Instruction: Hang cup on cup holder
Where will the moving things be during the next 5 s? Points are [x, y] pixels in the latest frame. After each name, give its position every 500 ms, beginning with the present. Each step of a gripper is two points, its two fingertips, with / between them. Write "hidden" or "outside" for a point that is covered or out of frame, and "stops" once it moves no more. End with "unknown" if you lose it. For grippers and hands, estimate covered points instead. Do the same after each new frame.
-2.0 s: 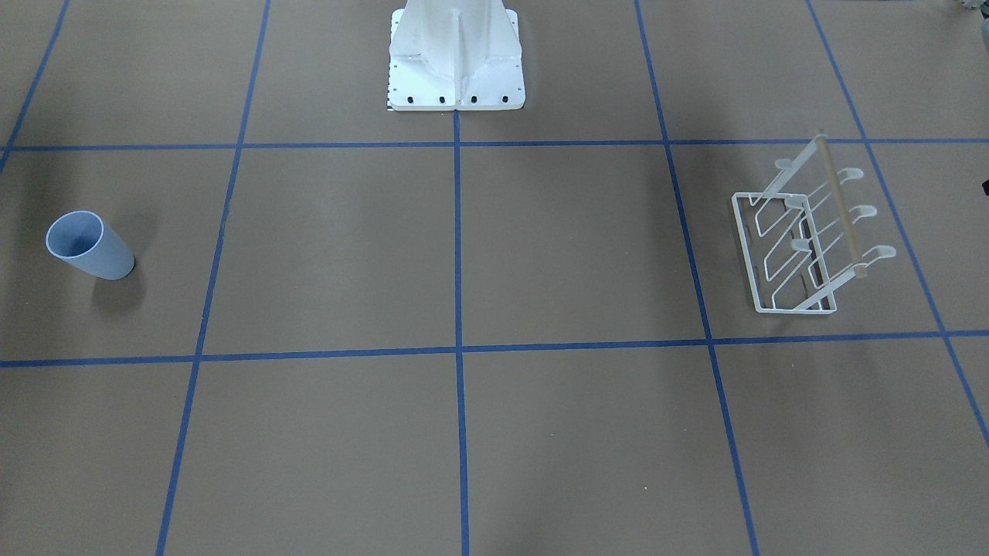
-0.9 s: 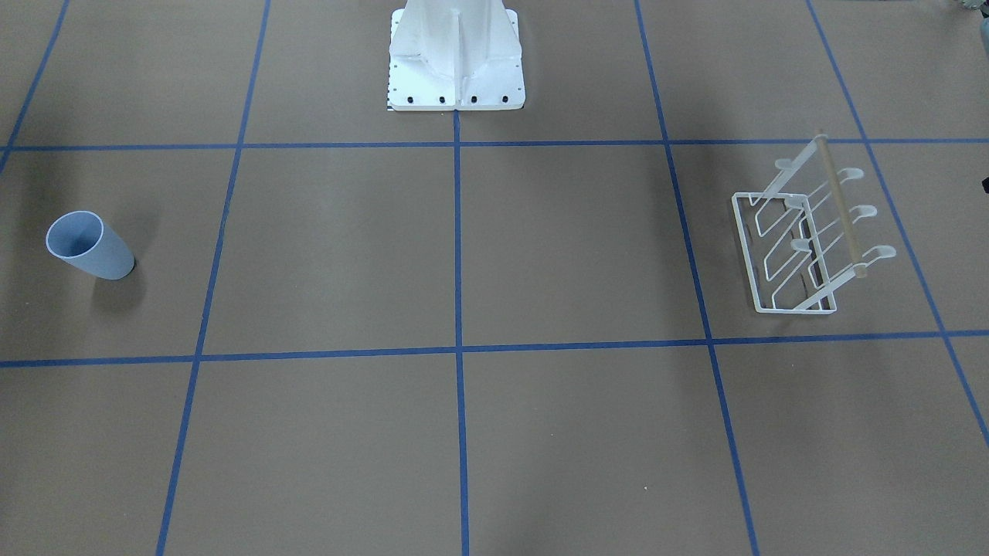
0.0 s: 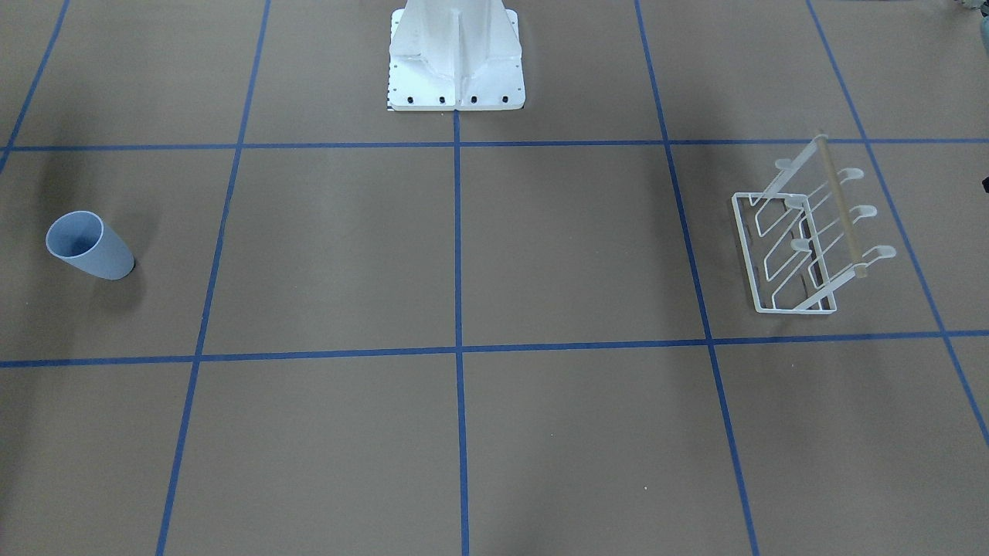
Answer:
light blue cup: [91, 246] [91, 246] [91, 246] [91, 246] [91, 246] [119, 236] [156, 223] [213, 203] [291, 175] [359, 149] [383, 131]
robot's left gripper: outside/[987, 189] outside outside outside outside outside outside/[987, 192] outside/[958, 197] [929, 212]/[890, 193] [897, 234]/[855, 203] [818, 224]/[783, 192]
robot's right gripper: outside [54, 230]/outside [80, 225]/[21, 237] [84, 225]/[29, 236] [68, 232]/[60, 234] [70, 223]/[67, 223] [111, 215]/[109, 216] [223, 190]/[222, 190] [302, 155]/[301, 155] [327, 149]/[326, 150] [352, 131]/[351, 131]

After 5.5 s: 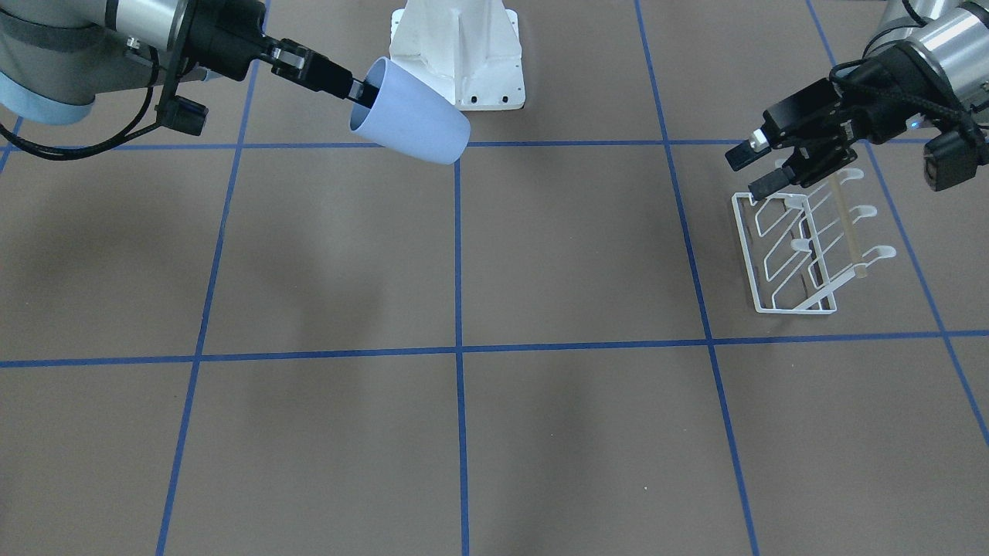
light blue cup: [410, 111] [458, 69] [493, 39] [499, 35] [505, 30] [507, 29] [508, 28] [508, 25] [521, 24] [541, 26] [634, 68]
robot's left gripper: [752, 193]/[730, 164] [666, 147]/[657, 119] [605, 100]/[621, 75] [586, 78]/[609, 62] [570, 57]/[592, 44] [550, 46]/[566, 33] [542, 34]/[558, 20] [535, 30]/[547, 18] [535, 22]/[547, 10] [558, 23]/[574, 5] [682, 77]/[698, 47]
robot's right gripper: [384, 104]/[383, 104] [447, 59]/[446, 59] [468, 34]/[468, 35] [479, 20]/[479, 21] [480, 22]/[480, 23] [481, 26]/[481, 27] [483, 25]/[482, 26] [484, 25]/[484, 26] [483, 23]/[481, 33] [441, 41]/[442, 68] [344, 105]/[343, 141]

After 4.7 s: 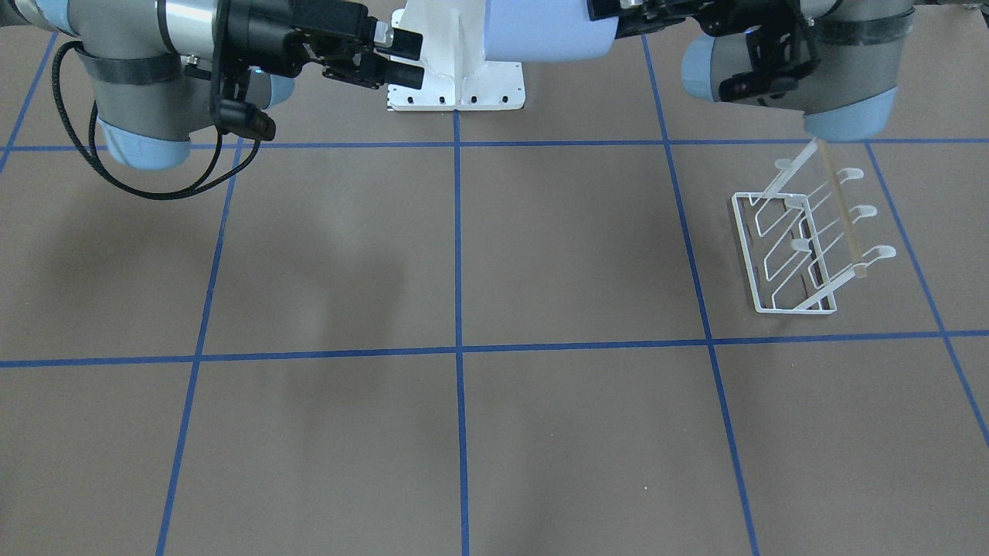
light blue cup: [549, 26] [685, 93] [821, 160] [920, 219] [940, 246] [888, 227] [851, 222] [827, 227] [821, 236] [815, 245] [809, 251]
robot's left gripper: [594, 37]/[614, 15] [736, 106]/[746, 76] [875, 163]/[865, 138] [972, 207]/[946, 190] outside/[957, 222] [923, 209]/[874, 207] [887, 206]/[838, 205] [865, 213]/[816, 212] [855, 218]/[807, 217] [851, 233]/[804, 232] [846, 239]/[801, 238]
robot's right gripper: [407, 62]/[409, 93] [299, 136]/[292, 172] [157, 195]/[139, 228] [71, 228]/[43, 253] outside outside outside outside outside outside outside

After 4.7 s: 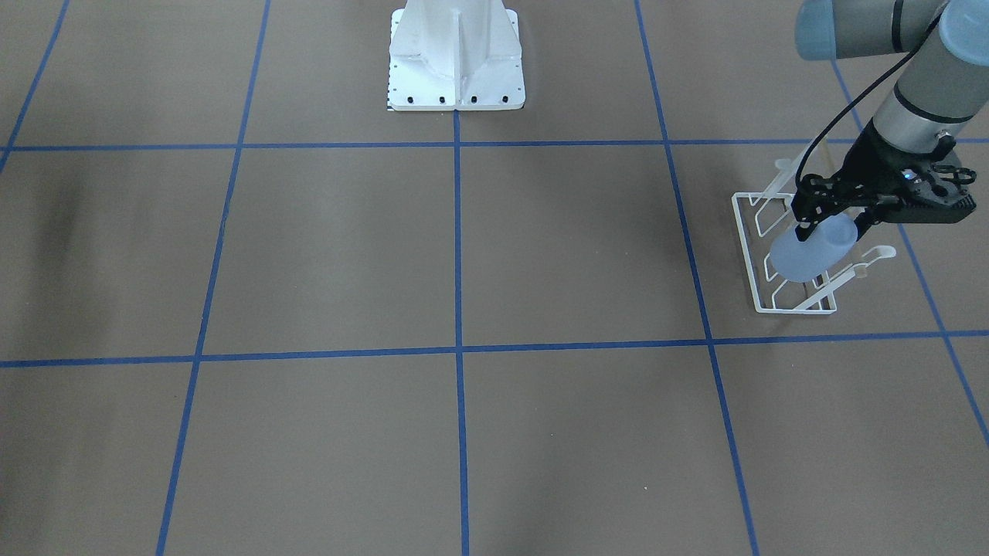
light blue cup: [813, 249] [807, 253] [799, 256] [789, 260] [780, 263] stops
robot's left gripper: [849, 236]/[802, 235] [842, 241]/[797, 240] [829, 243]/[786, 242] [827, 248]/[784, 248] [834, 237]/[774, 233] [891, 220]/[824, 214] outside/[961, 192] outside outside/[985, 152] stops

